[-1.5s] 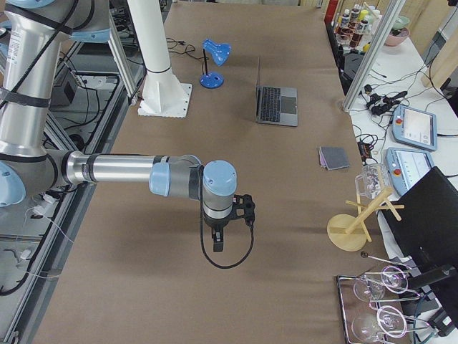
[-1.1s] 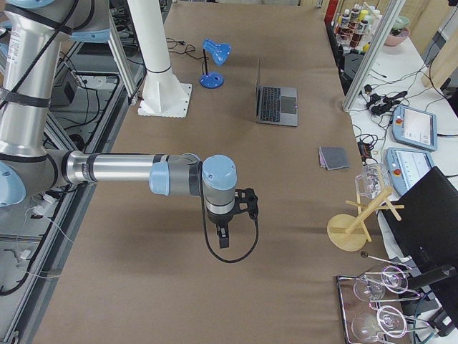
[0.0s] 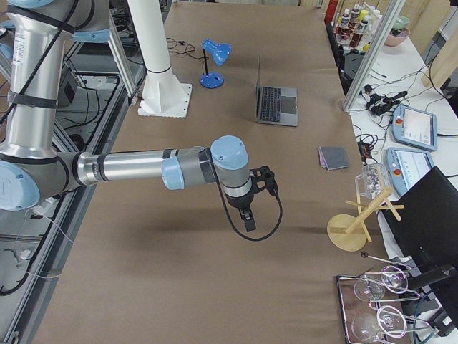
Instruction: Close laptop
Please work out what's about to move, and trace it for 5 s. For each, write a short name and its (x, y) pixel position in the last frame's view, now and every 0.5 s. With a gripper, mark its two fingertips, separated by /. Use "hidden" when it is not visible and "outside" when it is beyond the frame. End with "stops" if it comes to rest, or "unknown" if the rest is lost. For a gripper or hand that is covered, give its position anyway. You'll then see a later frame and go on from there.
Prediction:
left gripper: (251, 230)/(250, 228) (249, 217)/(248, 214) (247, 203)/(246, 201) (243, 183)/(243, 181) (239, 157)/(239, 155) (235, 130)/(235, 128) (229, 109)/(229, 107) (231, 99)/(232, 97) (240, 95)/(240, 93) (244, 94)/(245, 93) (247, 95)/(248, 94)
right gripper: outside outside outside outside outside (254, 38)/(254, 37) (249, 47)/(249, 46) (247, 55)/(247, 54) (247, 59)/(247, 58) (248, 61)/(248, 59) (252, 62)/(252, 60)

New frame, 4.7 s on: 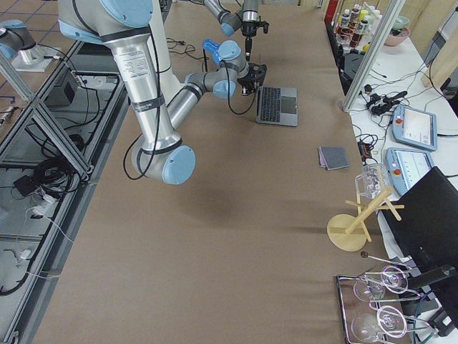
left gripper: (245, 95)/(246, 93) (248, 96)/(249, 94) (252, 98)/(253, 96) (260, 101)/(261, 100) (268, 105)/(268, 103) (273, 112)/(274, 110) (279, 117)/(279, 115) (284, 114)/(284, 112) (285, 132)/(285, 129) (279, 155)/(279, 152) (262, 188)/(261, 185)
right gripper: (248, 61)/(248, 59) (255, 62)/(255, 61) (264, 64)/(264, 62) (273, 66)/(273, 65) (283, 69)/(283, 68) (288, 77)/(288, 76) (292, 83)/(292, 81) (289, 76)/(289, 74) (281, 55)/(281, 53) (276, 42)/(276, 41) outside

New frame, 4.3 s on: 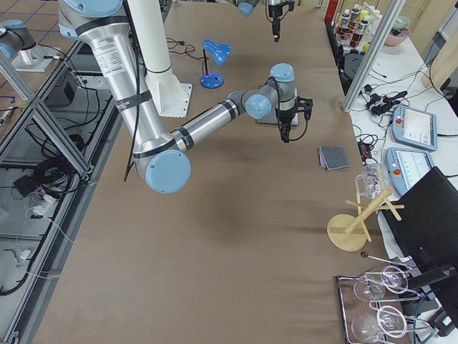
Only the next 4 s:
left gripper: (286, 143)/(286, 140) (268, 175)/(268, 172) (251, 208)/(250, 205) (236, 234)/(236, 231) (231, 241)/(231, 238) (227, 245)/(227, 242) stops

